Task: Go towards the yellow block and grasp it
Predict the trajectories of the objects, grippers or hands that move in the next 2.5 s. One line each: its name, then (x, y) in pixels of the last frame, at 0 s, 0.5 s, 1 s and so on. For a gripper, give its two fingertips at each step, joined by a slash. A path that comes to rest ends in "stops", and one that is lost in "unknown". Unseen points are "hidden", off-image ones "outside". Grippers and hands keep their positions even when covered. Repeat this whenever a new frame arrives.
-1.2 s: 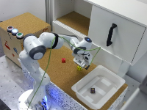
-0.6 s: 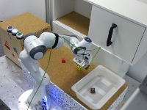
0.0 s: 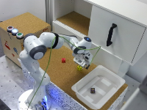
gripper: (84, 65)/(77, 61) (83, 64)/(76, 60) (81, 64)/(75, 61) (82, 66)/(76, 62) (82, 67)/(76, 63) (81, 66)/(78, 64)

